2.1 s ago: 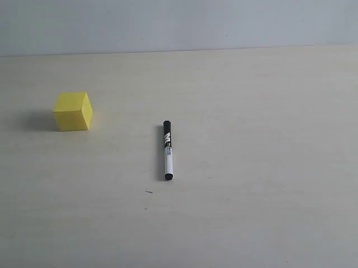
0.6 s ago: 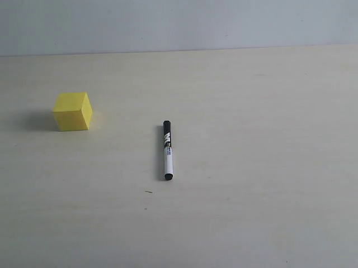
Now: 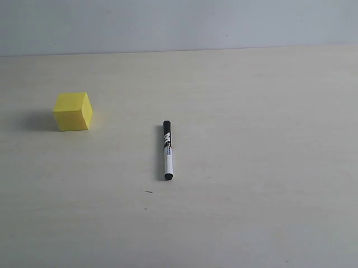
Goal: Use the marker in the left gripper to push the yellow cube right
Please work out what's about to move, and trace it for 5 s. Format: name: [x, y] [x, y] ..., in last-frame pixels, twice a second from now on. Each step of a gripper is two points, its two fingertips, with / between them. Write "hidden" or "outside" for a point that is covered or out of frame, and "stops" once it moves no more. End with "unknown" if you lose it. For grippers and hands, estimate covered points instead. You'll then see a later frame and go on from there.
black and white marker: [168, 150] [168, 150] [168, 150] [168, 150] [168, 150] [168, 150] [168, 150] [168, 149] [169, 149] [169, 149] [175, 139]
robot's left gripper: outside outside [28, 69]/[28, 69] [133, 105]/[134, 106] [163, 118]/[173, 120] [162, 139]/[197, 143] [159, 157]/[192, 157] [155, 151]/[187, 152] [159, 159]/[179, 159] [164, 158]/[174, 159] [165, 160]/[175, 162]

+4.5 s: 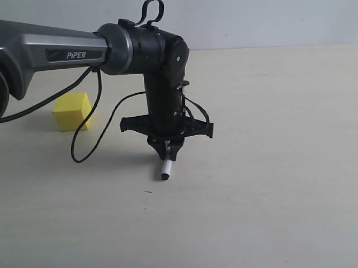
black and white marker: [169, 149] [175, 139] [178, 119] [164, 80] [94, 66] [34, 67] [6, 75] [4, 93] [5, 112] [42, 110] [53, 108]
yellow cube: [73, 112] [73, 112] [73, 112] [73, 112] [73, 112] [73, 112] [73, 112] [73, 112] [73, 112] [95, 112] [107, 112]
robot's left gripper: [164, 158]/[174, 159] [165, 160]/[175, 162] [174, 122]/[183, 126] [161, 81]/[168, 88] [84, 72]/[91, 79] [10, 69]/[12, 79] outside outside outside [39, 107]/[36, 114] [21, 109]/[18, 116]

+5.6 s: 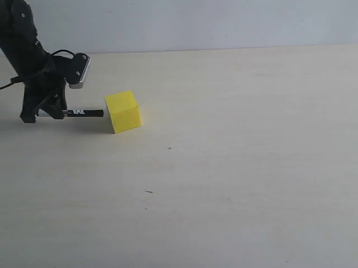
black and white marker: [69, 113] [42, 118] [92, 109] [92, 108] [92, 106] [91, 105] [97, 104] [109, 106] [130, 107] [153, 108] [143, 100]
yellow cube: [123, 112] [123, 112] [140, 108] [147, 107] [154, 105] [161, 103] [161, 103] [174, 103] [189, 103] [197, 101] [200, 101]
robot's left gripper: [63, 111]/[60, 118] [34, 117]/[32, 124] [84, 109]/[82, 116] [65, 115]/[63, 121] [105, 104]/[104, 111] [84, 105]/[82, 112] [90, 101]/[88, 107] [124, 106]/[122, 112] [117, 108]/[115, 114] [143, 108]/[142, 115] [138, 99]/[139, 105]

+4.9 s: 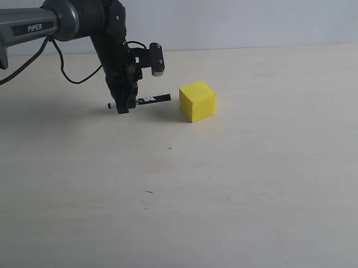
black and white marker: [139, 102] [159, 93] [146, 98] [149, 97] [151, 97] [161, 101] [168, 101] [161, 95] [174, 92] [185, 95] [184, 97]
yellow cube: [197, 101] [209, 100] [209, 100] [209, 100] [209, 100] [213, 101] [219, 102] [225, 101] [233, 100] [238, 101] [244, 102]
robot's left gripper: [132, 101]/[132, 108] [150, 92]/[150, 99] [142, 96]/[141, 103] [141, 101]/[140, 108] [143, 95]/[142, 102] [155, 98]/[154, 105] [156, 100]/[155, 107] [174, 96]/[175, 103] [166, 87]/[166, 94] [186, 92]/[186, 100] [171, 99]/[171, 106]

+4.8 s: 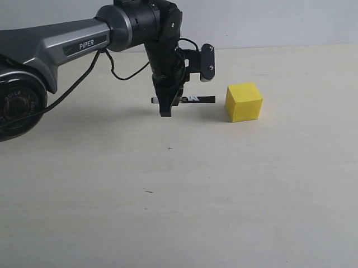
black and white marker: [183, 100] [188, 94] [197, 98] [197, 101] [200, 99] [189, 98] [184, 102] [188, 108] [193, 110] [197, 106] [208, 107]
yellow cube: [244, 102] [244, 102] [244, 102] [244, 102] [248, 102] [251, 102] [251, 102] [251, 102] [251, 102] [251, 102] [256, 102]
robot's left gripper: [175, 97]/[175, 105] [176, 93]/[177, 100] [184, 97]/[186, 104] [186, 104]/[188, 111] [194, 100]/[196, 107] [178, 95]/[180, 102] [150, 100]/[155, 106] [167, 120]/[169, 128] [185, 107]/[186, 115] [187, 104]/[189, 112] [195, 105]/[197, 113]

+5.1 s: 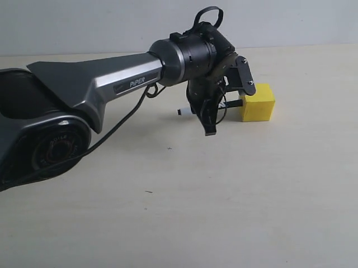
black and white marker: [210, 107] [204, 113] [207, 110] [210, 106] [213, 102] [211, 103] [210, 103] [215, 96] [217, 96] [224, 98] [223, 102]
yellow cube: [257, 102] [258, 102] [263, 102] [267, 102] [271, 102] [274, 102] [277, 101] stops
robot's left gripper: [200, 105]/[201, 113] [194, 111]/[196, 119] [200, 108]/[202, 116] [210, 101]/[212, 109] [203, 100]/[205, 108] [220, 97]/[223, 106] [207, 98]/[209, 106] [205, 85]/[210, 92] [199, 105]/[202, 114] [213, 93]/[217, 102] [213, 100]/[216, 108]

